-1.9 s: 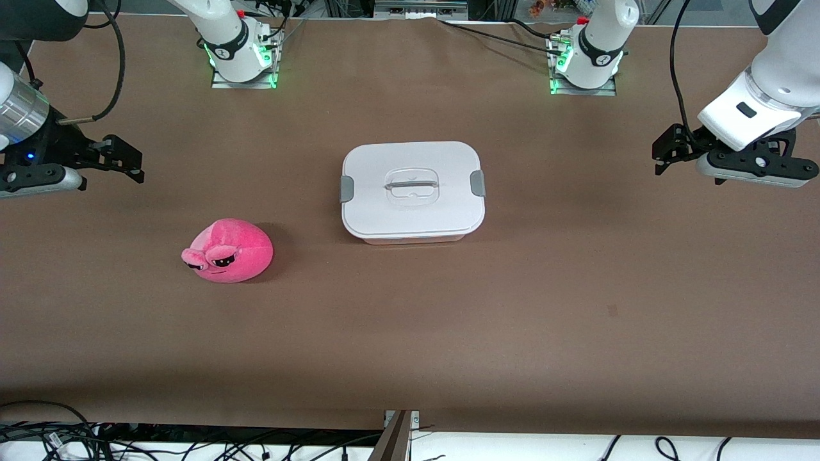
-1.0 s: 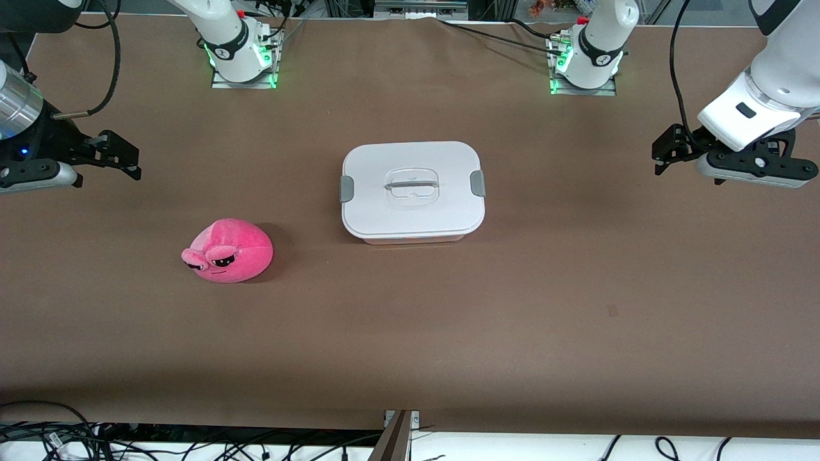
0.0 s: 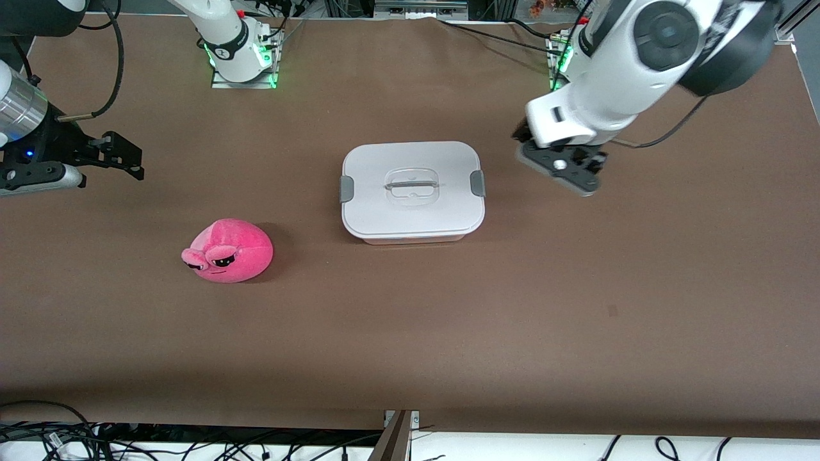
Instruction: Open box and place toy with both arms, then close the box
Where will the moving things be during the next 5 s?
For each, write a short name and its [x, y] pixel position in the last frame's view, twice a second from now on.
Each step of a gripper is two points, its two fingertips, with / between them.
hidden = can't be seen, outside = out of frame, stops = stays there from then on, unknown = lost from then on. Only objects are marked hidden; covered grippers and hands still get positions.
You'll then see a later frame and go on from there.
white box lid with handle: [413, 188] [413, 188] [413, 188] [413, 188] [425, 183] [441, 176] [457, 169] [562, 184] [672, 199] stops
robot's left gripper: [525, 153]/[566, 177] [424, 163]/[454, 194] [414, 180]/[427, 217] [401, 162]/[409, 198] [406, 178]/[408, 191] [409, 181]/[409, 184] [444, 160]/[445, 164] [597, 186]/[598, 190] [682, 201]/[683, 204] stops
robot's right gripper: [86, 183]/[140, 176] [87, 183]/[140, 176] [88, 181]/[141, 174] [89, 181]/[141, 174] [89, 181]/[141, 174] [91, 182]/[143, 175] [90, 182]/[143, 175] [90, 182]/[143, 175] [87, 183]/[140, 176] [106, 194]/[157, 187] [161, 235]/[203, 228]

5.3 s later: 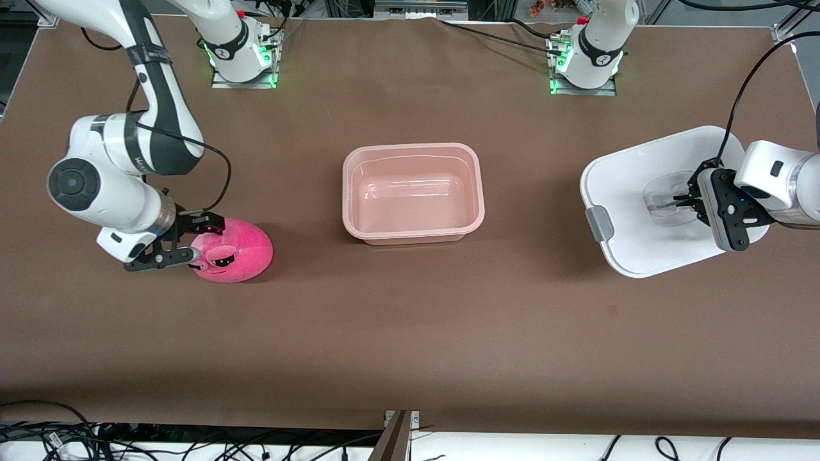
pink plush toy: [229, 250] [230, 254] [231, 258] [241, 254] [281, 222] [331, 197] [376, 186] [379, 198] [390, 204] [401, 205] [412, 206]
robot's right gripper: [179, 239]/[219, 232] [199, 244]/[233, 237] [213, 248]/[220, 246] [222, 251]/[225, 249] [265, 215]/[267, 213] [318, 182]/[319, 178] [375, 172]/[375, 169] [378, 186]/[378, 183] [384, 201]/[385, 197] [407, 217]/[414, 193] [409, 211]/[424, 181]

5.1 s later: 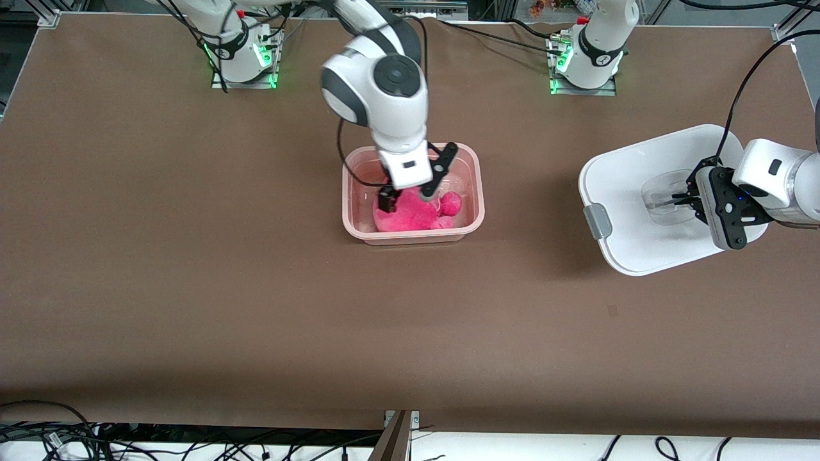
white box lid with handle: [673, 200] [611, 197] [549, 195] [493, 193] [464, 192] [436, 191] [414, 189] stops
robot's left gripper: [678, 200]/[679, 204] [675, 199]/[676, 203] [611, 191]/[611, 194] [474, 189]/[475, 193] [414, 191]/[414, 194] stops
robot's right gripper: [391, 210]/[411, 179] [244, 211]/[288, 183] [120, 150]/[174, 138] [100, 145]/[151, 139] [89, 146]/[141, 142] [82, 146]/[135, 143] stops

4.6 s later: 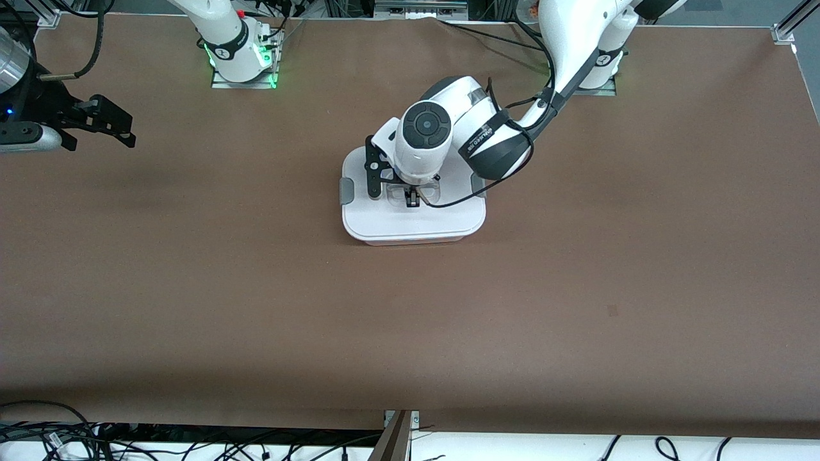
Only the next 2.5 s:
robot's left gripper: [409, 189]/[409, 192] [409, 188]/[409, 192] [416, 144]/[429, 172] [498, 154]/[534, 187] [556, 160]/[602, 191] [631, 157]/[686, 174]

